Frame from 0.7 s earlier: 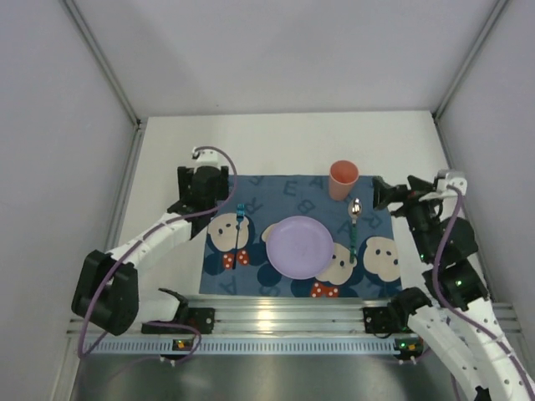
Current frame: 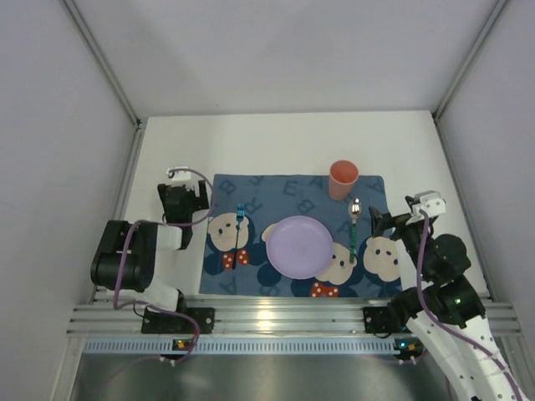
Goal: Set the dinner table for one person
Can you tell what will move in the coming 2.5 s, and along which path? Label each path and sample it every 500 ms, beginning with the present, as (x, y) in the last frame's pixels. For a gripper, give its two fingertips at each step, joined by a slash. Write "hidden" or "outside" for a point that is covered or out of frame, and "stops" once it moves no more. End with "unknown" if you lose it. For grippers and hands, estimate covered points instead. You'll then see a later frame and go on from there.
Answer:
robot's right gripper: (371, 205)/(405, 196) (352, 200)/(382, 197) (344, 184)/(373, 183) (340, 219)/(363, 216) (334, 245)/(353, 240) (324, 256)/(344, 248)

